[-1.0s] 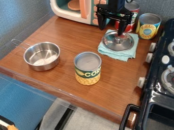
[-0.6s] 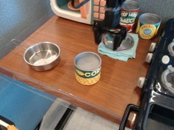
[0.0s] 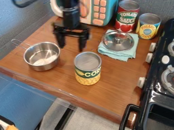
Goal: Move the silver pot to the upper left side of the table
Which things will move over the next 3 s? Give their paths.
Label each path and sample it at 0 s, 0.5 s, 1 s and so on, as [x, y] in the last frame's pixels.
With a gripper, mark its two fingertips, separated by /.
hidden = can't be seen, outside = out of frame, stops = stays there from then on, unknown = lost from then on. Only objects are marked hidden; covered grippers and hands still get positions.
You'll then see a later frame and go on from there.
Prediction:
silver pot with wire handle: [41, 56] [41, 56] [41, 56] [48, 52] [59, 47] [67, 40] [69, 34]
black robot gripper: [62, 48]/[81, 51] [46, 51]/[63, 55] [52, 56]/[61, 58] [60, 53]/[64, 54] [68, 44]/[72, 45] [76, 35]/[79, 36] [80, 31]/[83, 32]

